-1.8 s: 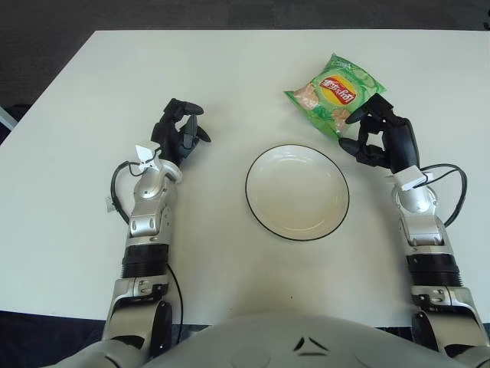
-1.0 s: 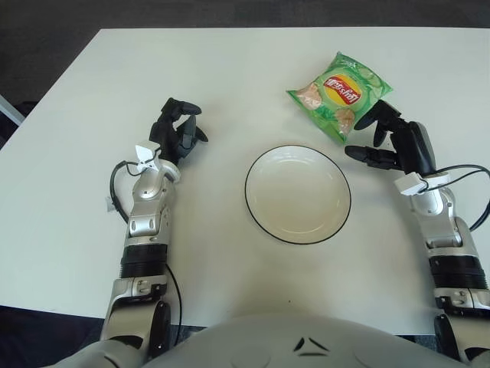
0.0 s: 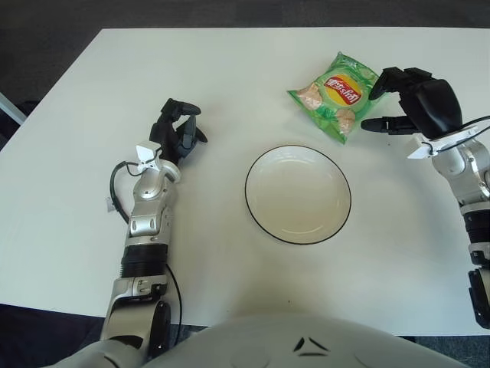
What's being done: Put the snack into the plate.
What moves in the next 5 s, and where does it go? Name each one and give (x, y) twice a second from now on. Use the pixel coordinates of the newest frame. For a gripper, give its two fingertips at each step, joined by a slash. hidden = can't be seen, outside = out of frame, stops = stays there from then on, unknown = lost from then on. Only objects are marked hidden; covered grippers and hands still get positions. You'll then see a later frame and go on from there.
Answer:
left robot gripper: (193, 116)/(201, 112) (194, 115)/(201, 111) (195, 114)/(201, 110) (197, 114)/(203, 110) (200, 115)/(204, 109) (203, 116)/(205, 108) (204, 116)/(206, 107) (206, 117)/(207, 108) (208, 117)/(207, 108) stops
right robot gripper: (361, 125)/(370, 99) (363, 127)/(353, 82) (367, 130)/(345, 78) (368, 131)/(336, 78) (362, 132)/(330, 80) (362, 121)/(332, 68) (358, 117)/(328, 65) (355, 116)/(326, 64) (350, 123)/(327, 76) (347, 123)/(328, 76) (343, 122)/(330, 76)

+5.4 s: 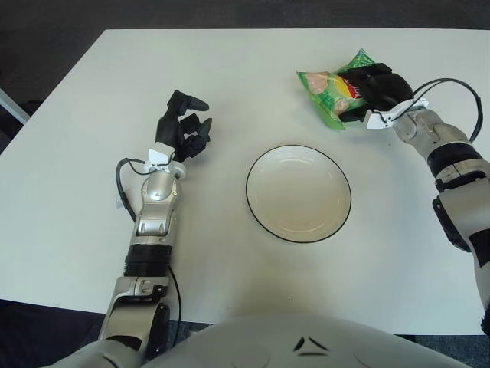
green Lay's chip bag: (345, 90) (350, 87) (352, 88) (342, 84) (332, 80) (322, 76) (306, 103) (300, 129) (301, 155) (305, 179) (313, 191)
right robot gripper: (339, 118)/(338, 75) (345, 110)/(348, 74) (351, 110)/(351, 74) (346, 109)/(343, 66) (341, 107)/(335, 59) (337, 106)/(327, 52) (328, 129)/(307, 79) (327, 151)/(294, 107) (334, 171)/(289, 134) (345, 186)/(287, 158) (353, 192)/(273, 165)

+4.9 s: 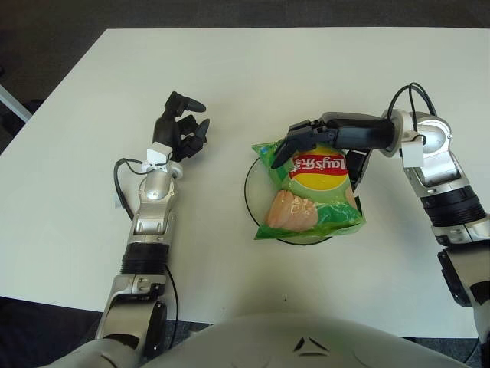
green Lay's chip bag: (310, 191) (325, 192) (339, 193) (342, 192) (331, 192) (327, 191) (325, 190) (322, 189) stops
right robot gripper: (351, 193)/(272, 167) (364, 187)/(276, 155) (376, 181)/(281, 142) (376, 175)/(281, 133) (359, 175)/(279, 128) (354, 173)/(278, 126) (351, 170)/(279, 124) (348, 166)/(279, 123) (360, 141)/(299, 96) (355, 145)/(298, 99) (353, 149)/(298, 104)

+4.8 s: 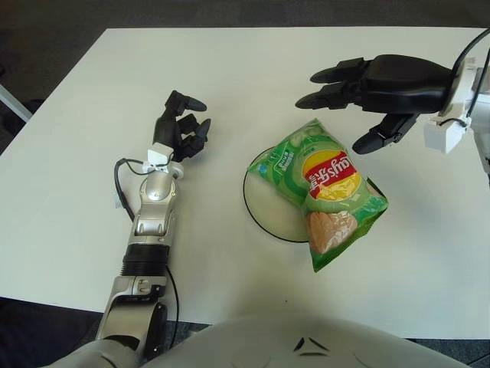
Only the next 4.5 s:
green Lay's chip bag: (321, 187) (321, 187) (321, 187) (321, 187) (318, 187) (318, 187) (318, 186) (314, 183) (310, 180) (306, 177)
right robot gripper: (354, 150)/(296, 105) (352, 147)/(301, 103) (349, 122)/(324, 78) (348, 88)/(350, 60) (372, 97)/(358, 85) (373, 105)/(358, 96) (362, 107)/(353, 102) (364, 106)/(359, 99) (369, 104)/(368, 94) (374, 102)/(376, 90)

